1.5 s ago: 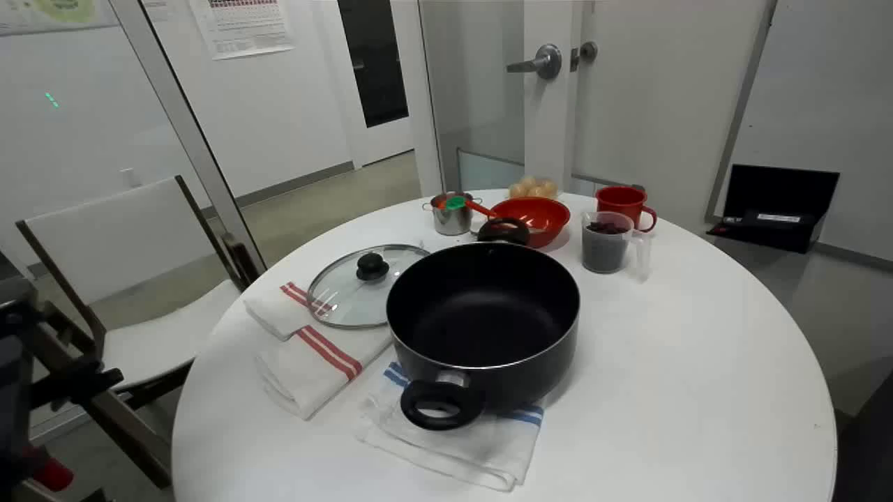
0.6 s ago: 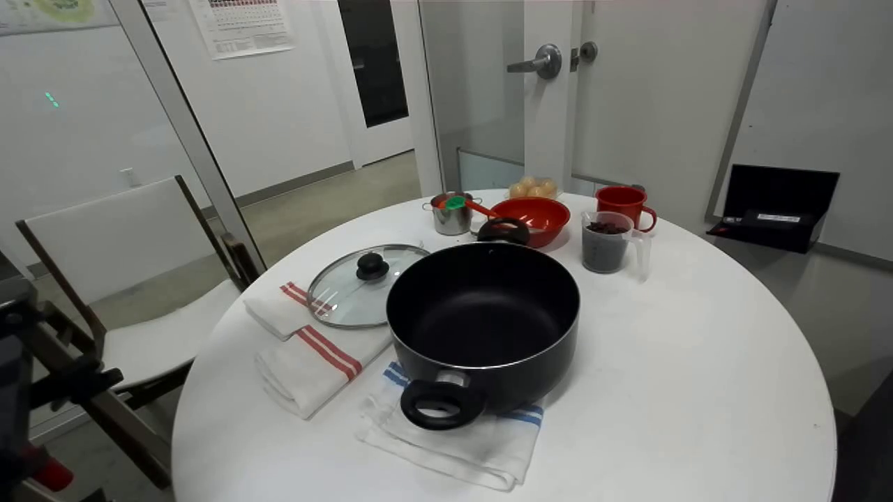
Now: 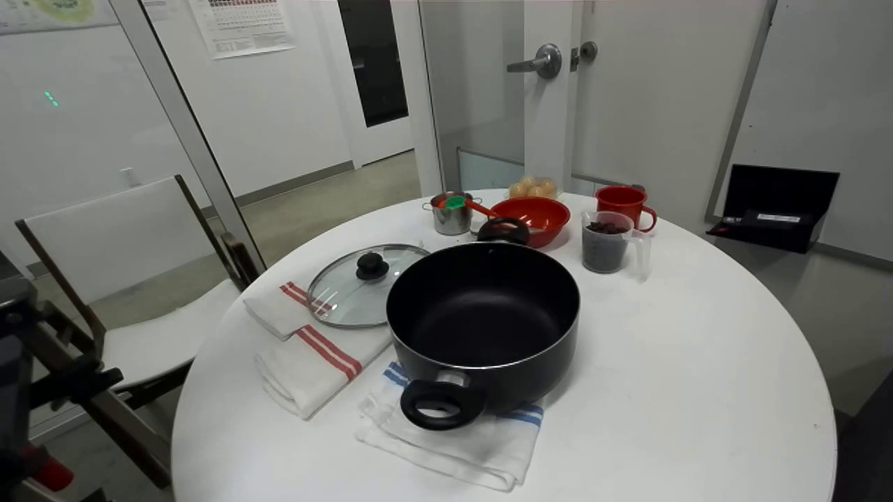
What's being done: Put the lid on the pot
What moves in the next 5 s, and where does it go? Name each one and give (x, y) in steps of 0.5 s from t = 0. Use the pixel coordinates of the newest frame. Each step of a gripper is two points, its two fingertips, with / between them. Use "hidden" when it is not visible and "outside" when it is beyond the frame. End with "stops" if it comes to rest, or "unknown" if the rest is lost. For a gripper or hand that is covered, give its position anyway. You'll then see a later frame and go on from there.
gripper: outside (359, 69)/(290, 71) (399, 147)/(340, 149) (418, 190)/(366, 193) (405, 217)/(355, 220) (389, 239)/(338, 242) (382, 257)/(333, 261) (385, 258)/(338, 266) (386, 257)/(339, 266) (386, 261)/(344, 270) (383, 263)/(359, 269)

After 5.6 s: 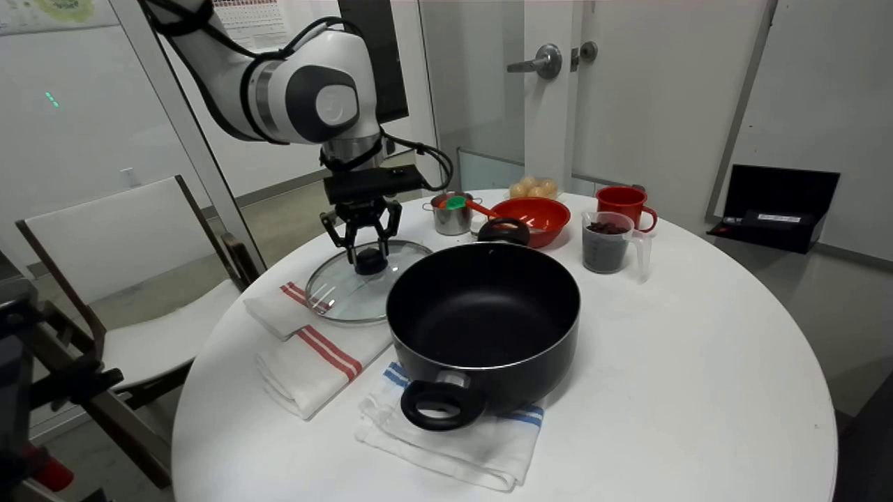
glass lid with black knob: (370, 280) (371, 251) (389, 216) (436, 209) (467, 215) (478, 229) (480, 247) (482, 263) (484, 272) (481, 280) (484, 288)
gripper: (382, 258)/(357, 264) (380, 229)/(355, 235) (397, 192)/(371, 198) (441, 180)/(412, 186) (480, 189)/(448, 191) (498, 203)/(464, 201) (498, 218)/(463, 213) (495, 236)/(461, 229) (497, 245)/(465, 235) (493, 255)/(461, 244) (497, 263)/(465, 251)

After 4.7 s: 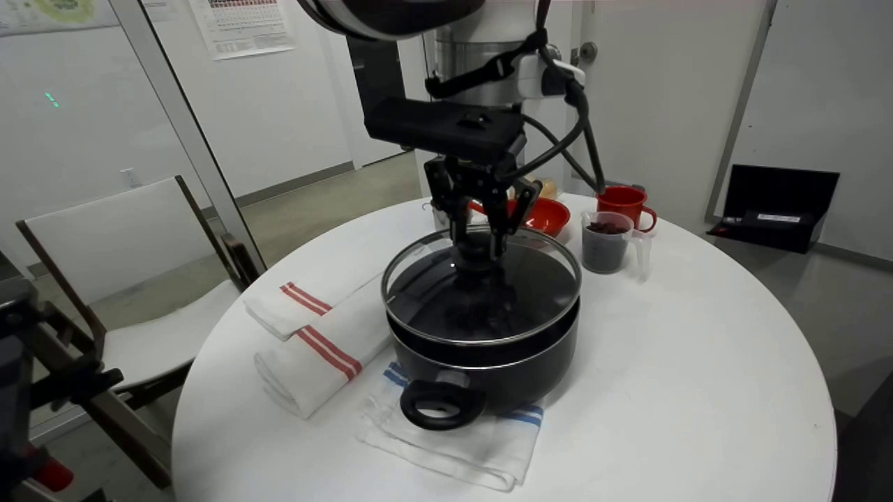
gripper: (494, 258)/(462, 247) (499, 266)/(467, 254) (503, 271)/(471, 259) (498, 270)/(467, 257) stops

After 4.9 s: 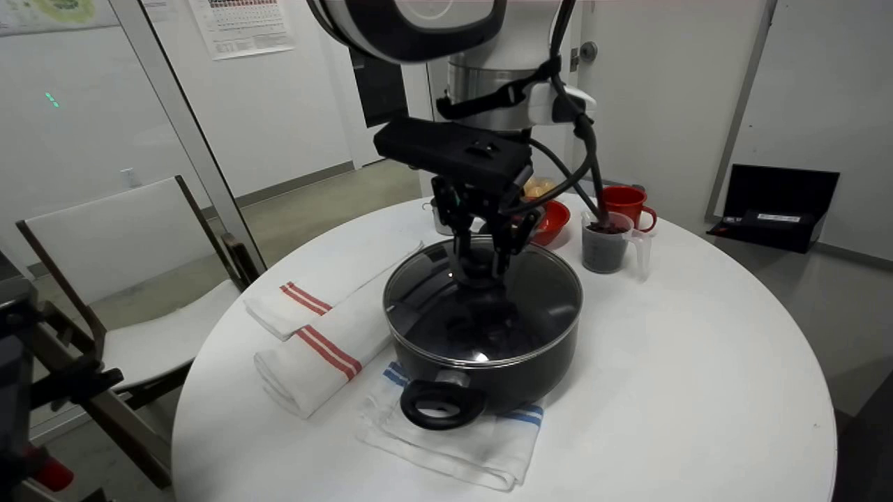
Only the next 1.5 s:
gripper: (496, 276)/(465, 262) (496, 276)/(465, 262) (499, 276)/(461, 260) (516, 259)/(456, 239)

